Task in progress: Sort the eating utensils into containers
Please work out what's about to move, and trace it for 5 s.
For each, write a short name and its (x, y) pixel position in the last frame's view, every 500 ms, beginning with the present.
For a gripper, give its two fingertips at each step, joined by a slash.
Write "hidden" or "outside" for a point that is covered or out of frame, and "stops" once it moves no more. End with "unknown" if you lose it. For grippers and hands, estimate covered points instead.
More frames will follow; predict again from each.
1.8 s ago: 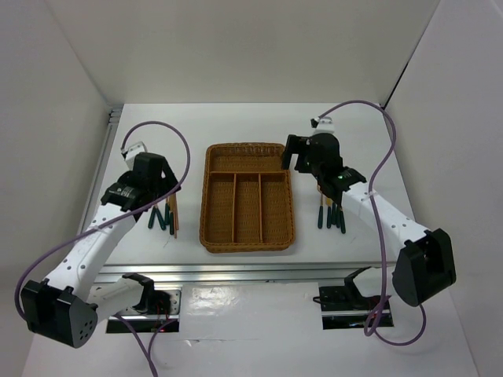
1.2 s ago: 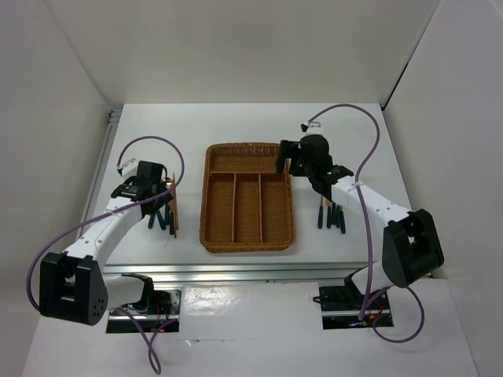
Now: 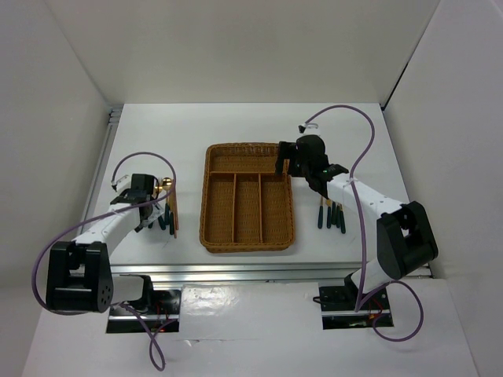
gold fork with dark green handle: (154, 207) (153, 207) (152, 207) (152, 206) (151, 205) (149, 205) (147, 204) hidden (204, 176) hidden hidden
robot's left gripper: (141, 225)/(154, 214) (142, 227)/(154, 218) (144, 223)/(151, 218) (144, 223)/(150, 219) (145, 221)/(149, 218) (141, 223)/(149, 217) (142, 221)/(146, 218) (144, 203)/(148, 199) (195, 199)/(200, 198) (216, 213)/(221, 213) (218, 217)/(223, 216)
robot's right gripper: (277, 164)/(301, 165) (278, 164)/(302, 165) (278, 163)/(303, 165) (279, 163)/(303, 164) (279, 163)/(304, 164) (279, 163)/(304, 164) (279, 163)/(304, 164) (280, 162)/(305, 164) (293, 160)/(318, 165) (300, 159)/(324, 165) (299, 160)/(324, 167)

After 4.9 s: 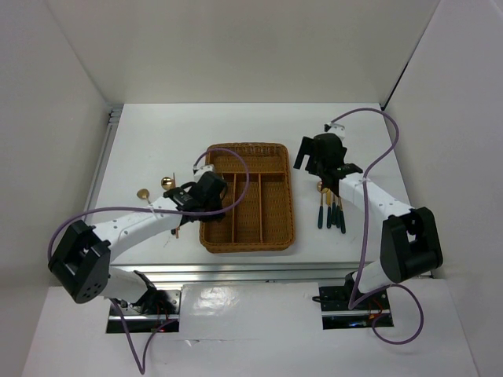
gold spoon with dark green handle: (152, 208) (152, 208) (152, 208) (152, 208) (152, 208) (152, 208) (152, 208) (152, 208) (152, 208) (152, 208) (173, 198)
robot's left gripper: (217, 215)/(222, 214) (218, 219)/(223, 218) (214, 220)/(225, 219) (170, 194)/(193, 183) (141, 215)/(159, 200) (145, 217)/(160, 205) (147, 219)/(160, 209) (149, 216)/(159, 210) (150, 215)/(157, 210) (152, 213)/(156, 211) (161, 194)/(165, 192)

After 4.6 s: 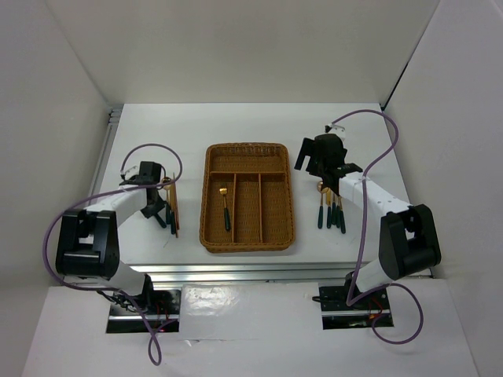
gold spoon with dark green handle: (152, 208) (178, 195) (207, 191) (234, 197) (246, 198) (250, 202) (245, 208) stops
robot's left gripper: (152, 213)/(155, 211) (169, 191)/(173, 188) (209, 196)/(213, 196) (235, 204)/(239, 204) (247, 205)/(251, 204) (248, 206)/(252, 205) (245, 207)/(254, 205) (226, 180)/(246, 177) (161, 207)/(179, 197) (161, 215)/(173, 207) (159, 217)/(170, 210)

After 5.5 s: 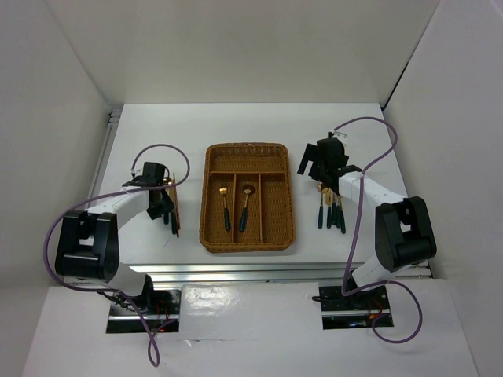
gold spoon with dark green handle: (167, 200) (164, 201) (164, 200) (166, 199) (182, 194) (212, 187) (241, 193) (251, 202) (255, 206) stops
robot's left gripper: (160, 215)/(168, 210) (161, 213)/(166, 211) (161, 212)/(166, 210) (161, 211)/(165, 209) (160, 203)/(164, 201) (211, 200)/(215, 199) (245, 211)/(249, 211) (248, 215)/(252, 215) (246, 210)/(256, 209) (205, 183)/(223, 177) (158, 217)/(175, 206)

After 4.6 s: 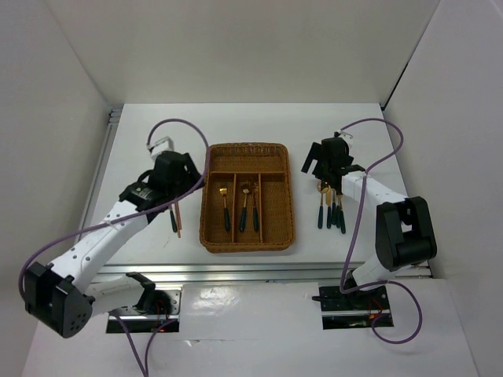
gold knife with dark green handle: (170, 207) (170, 207) (170, 207) (168, 207) (165, 207) (164, 206) (188, 196) (233, 184) (267, 190) (275, 199) (278, 202)
robot's left gripper: (185, 186)/(203, 178) (157, 217)/(174, 207) (162, 221)/(174, 215) (162, 220)/(171, 215) (162, 218)/(169, 215) (164, 217)/(167, 215) (183, 198)/(186, 197) (237, 195)/(241, 195) (270, 200)/(274, 200) (273, 209)/(277, 208) (276, 209)/(280, 208)

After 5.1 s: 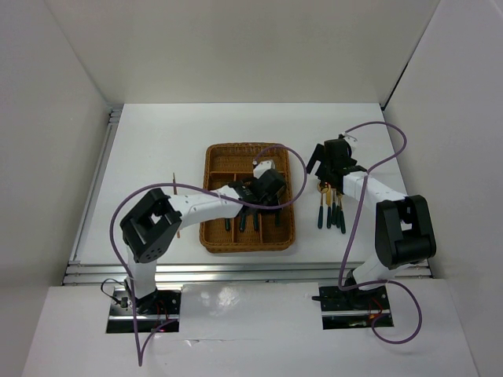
gold spoon with dark green handle: (321, 205) (321, 205) (321, 205) (321, 205) (321, 205) (321, 205) (320, 204) (319, 203) (307, 188) (281, 191) (256, 199)
robot's left gripper: (275, 209)/(280, 208) (273, 210)/(281, 209) (267, 189)/(290, 190) (242, 190)/(268, 193) (221, 184)/(247, 183) (209, 184)/(235, 181) (204, 182)/(229, 179) (199, 183)/(224, 180) (186, 184)/(212, 179) (165, 195)/(189, 185) (163, 195)/(186, 185)
robot's right gripper: (311, 169)/(333, 179) (310, 169)/(333, 179) (308, 178)/(327, 188) (309, 192)/(328, 201) (312, 201)/(328, 209) (315, 208)/(326, 213) (316, 206)/(323, 209) (317, 204)/(320, 205) (306, 191)/(309, 192) (274, 198)/(277, 198) (254, 201)/(257, 201)

